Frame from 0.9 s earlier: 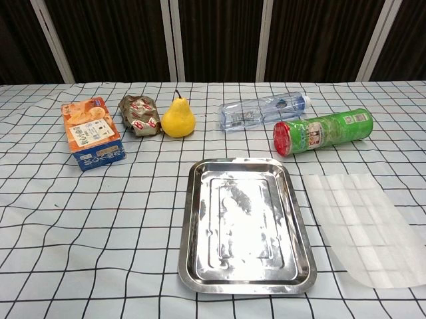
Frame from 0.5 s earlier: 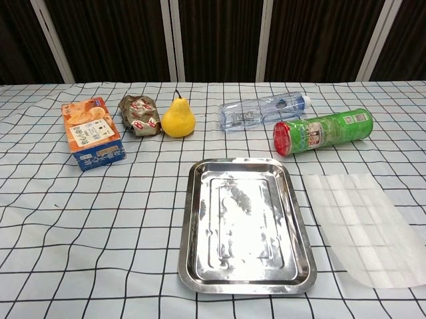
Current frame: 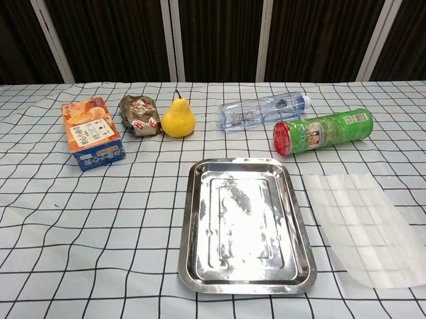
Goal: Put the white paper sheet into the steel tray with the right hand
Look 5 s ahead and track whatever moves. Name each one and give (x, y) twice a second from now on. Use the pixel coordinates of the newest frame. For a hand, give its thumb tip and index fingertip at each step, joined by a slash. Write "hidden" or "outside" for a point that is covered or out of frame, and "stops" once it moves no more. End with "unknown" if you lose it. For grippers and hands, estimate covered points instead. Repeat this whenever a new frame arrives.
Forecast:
white paper sheet: (368, 228) (368, 228) (368, 228) (368, 228) (365, 227) (359, 217) (338, 177) (249, 152) (256, 173) (258, 209) (258, 224)
right five-fingered robot hand: outside (425, 267)/(414, 242) (425, 267)/(395, 240) (425, 266)/(394, 239) (422, 265)/(417, 260) (405, 235)/(398, 231) (348, 145)/(339, 140) (260, 98)/(253, 91) (262, 153)/(256, 148) (289, 217)/(283, 213) (297, 246)/(291, 243)

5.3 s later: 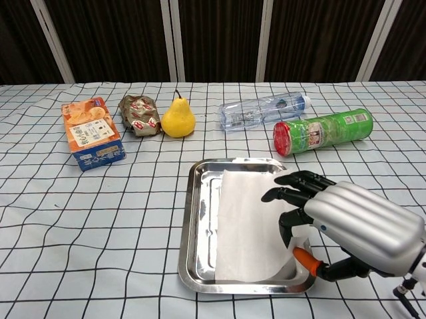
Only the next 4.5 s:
right five-fingered robot hand: (295, 250)/(289, 247) (290, 247)/(284, 246) (286, 255)/(280, 253) (286, 251)/(276, 247) (306, 249)/(245, 181) (343, 195)/(280, 173) (312, 219)/(268, 210) (304, 225)/(267, 217) (299, 230)/(262, 220) (300, 223)/(253, 203)

